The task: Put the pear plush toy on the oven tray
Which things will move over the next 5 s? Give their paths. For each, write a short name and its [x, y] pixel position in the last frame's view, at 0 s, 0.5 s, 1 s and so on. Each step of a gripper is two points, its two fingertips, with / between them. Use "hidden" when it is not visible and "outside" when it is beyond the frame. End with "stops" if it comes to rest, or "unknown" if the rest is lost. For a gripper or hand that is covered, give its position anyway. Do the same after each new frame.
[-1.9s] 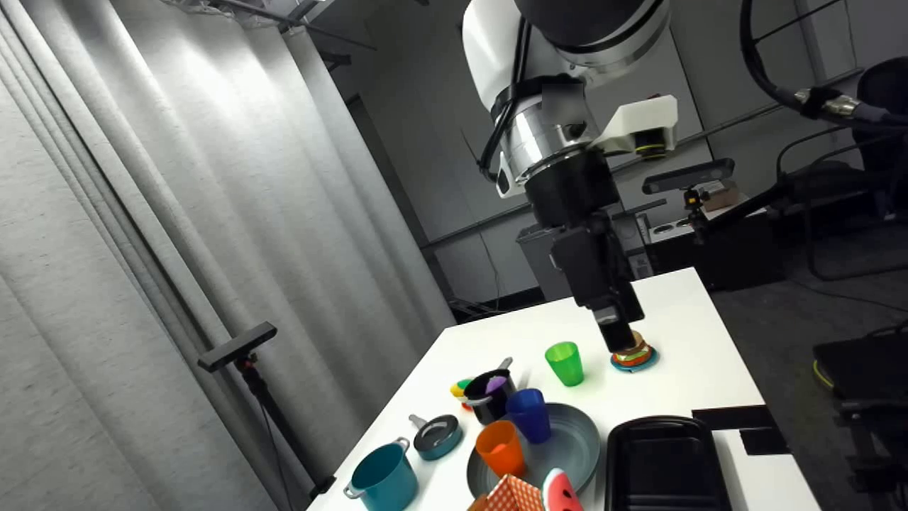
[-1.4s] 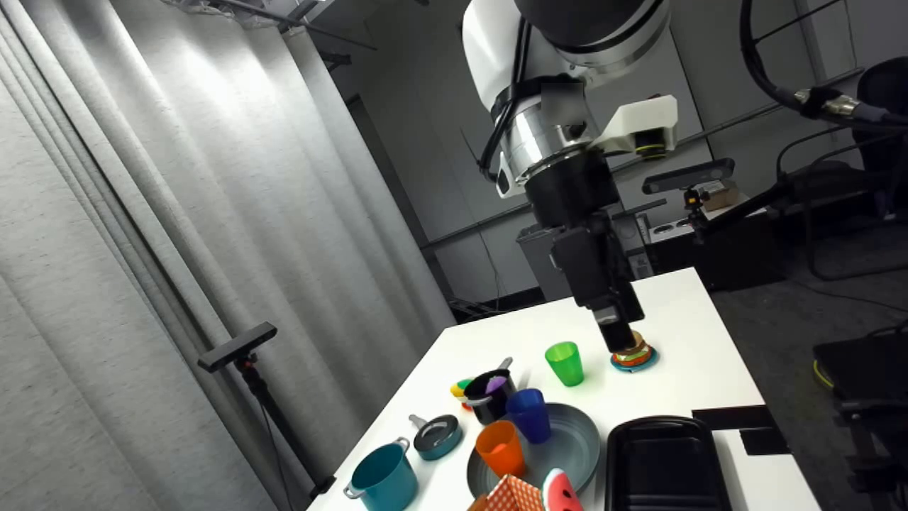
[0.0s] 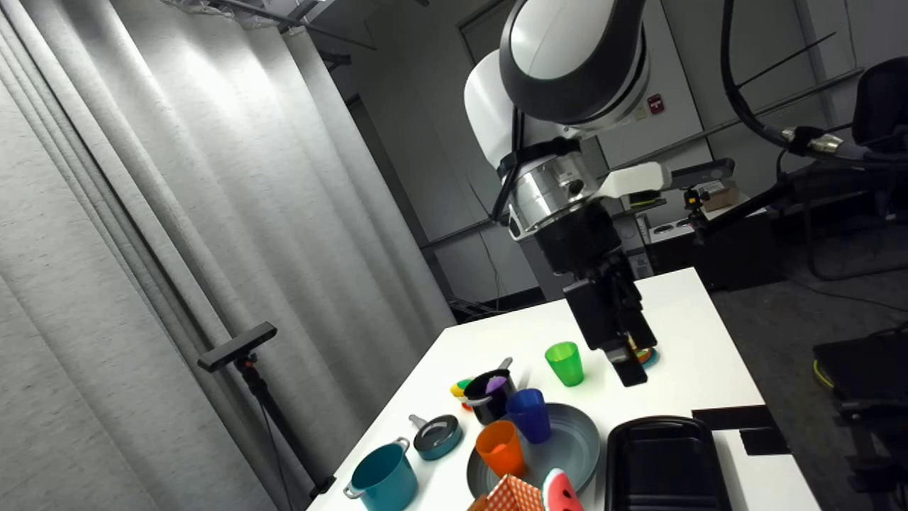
watermelon slice plush toy: [563, 500] [563, 500] [563, 500] [563, 500] [563, 500] [565, 500] [569, 503] [571, 495] [573, 487] [570, 424] [569, 369]
gripper: [648, 346]/[638, 381] [633, 390]/[626, 432] [603, 422]/[604, 474] [581, 450]/[586, 507] [558, 457]/outside [562, 477]/outside [563, 496]/[565, 508] [565, 505]/outside [552, 459]/[554, 468] [544, 386]/[545, 393] [551, 338]/[551, 344]

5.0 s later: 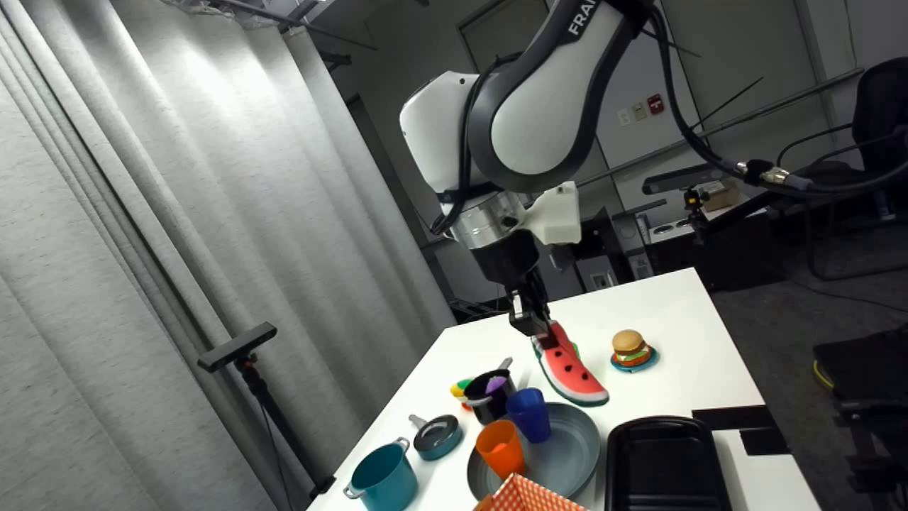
watermelon slice plush toy: [569, 369] [608, 398] [647, 428] [669, 454] [658, 475] [648, 496] [644, 502] stops
gripper: [551, 338]/[551, 344] [574, 331]/[574, 337] [581, 329]/[581, 347] [581, 318]/[582, 358] [584, 324]/[587, 366] [576, 350]/[585, 398] [570, 388]/[590, 442] [562, 400]/[593, 457] [557, 398]/[588, 453] [557, 398]/[588, 453] [565, 420]/[600, 478]

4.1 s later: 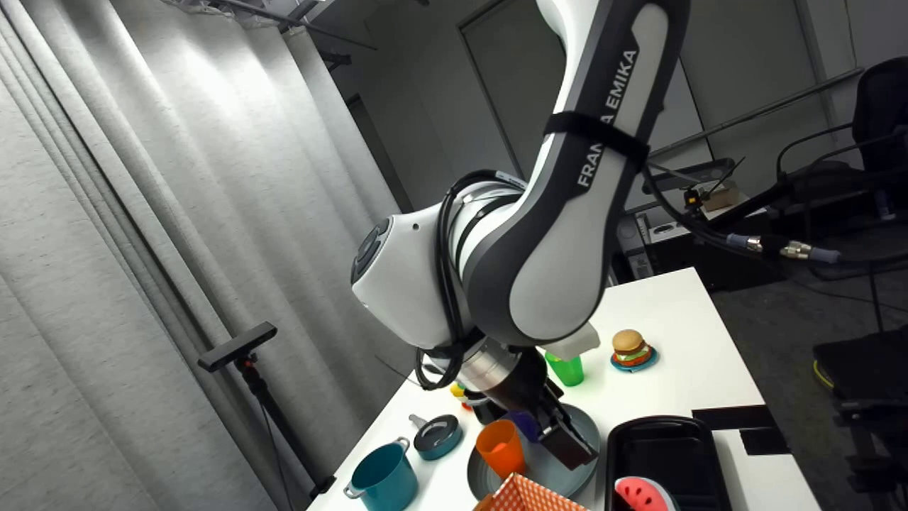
gripper: [557, 398]/[588, 453] [559, 399]/[590, 455] [564, 437]/[600, 498] [553, 498]/outside [543, 510]/outside outside outside outside outside outside outside

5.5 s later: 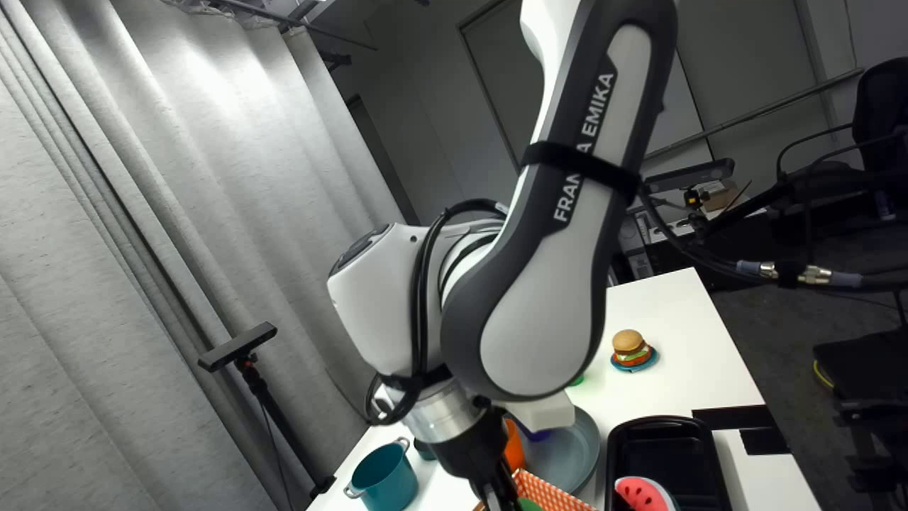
green pear plush toy: [516, 510] [484, 453] [453, 396] [475, 376] [500, 374] [509, 387] [507, 394] [508, 394] [511, 395] [560, 429] [632, 448]
gripper: outside [474, 448]/[474, 459] [463, 390]/[461, 399] [484, 368]/[481, 376] [511, 368]/[508, 375] [520, 381]/[516, 389] [517, 391]/[512, 398] [518, 389]/[513, 396] [522, 389]/[518, 396] [530, 378]/[513, 407] [532, 371]/[509, 409]

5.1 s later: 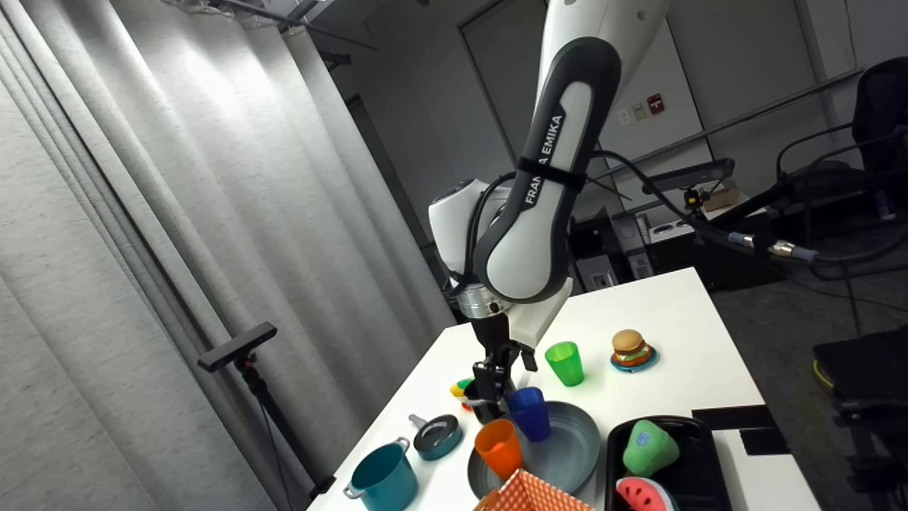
gripper: [532, 371]/[509, 409] [532, 375]/[509, 413] [527, 389]/[504, 429] [546, 387]/[523, 429] [576, 387]/[556, 431] [598, 385]/[576, 425] [608, 380]/[582, 415] [615, 380]/[588, 416] [605, 366]/[582, 409] [597, 369]/[574, 414] [614, 371]/[593, 417]

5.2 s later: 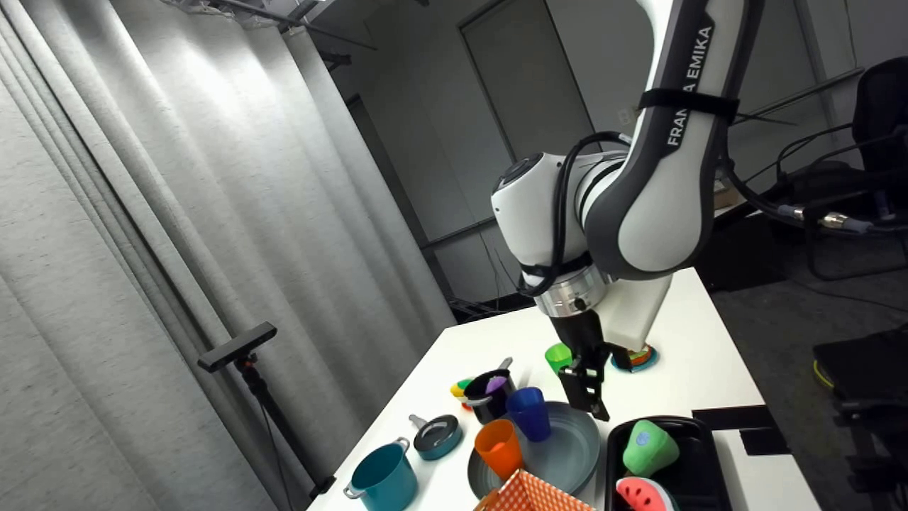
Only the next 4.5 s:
gripper: [625, 369]/[603, 416] [630, 373]/[605, 417] [638, 396]/[613, 441] [637, 423]/[613, 472] [643, 446]/[619, 499] [649, 453]/[624, 507] [654, 458]/[627, 510] [664, 462]/outside [668, 481]/outside [661, 500]/[657, 510]

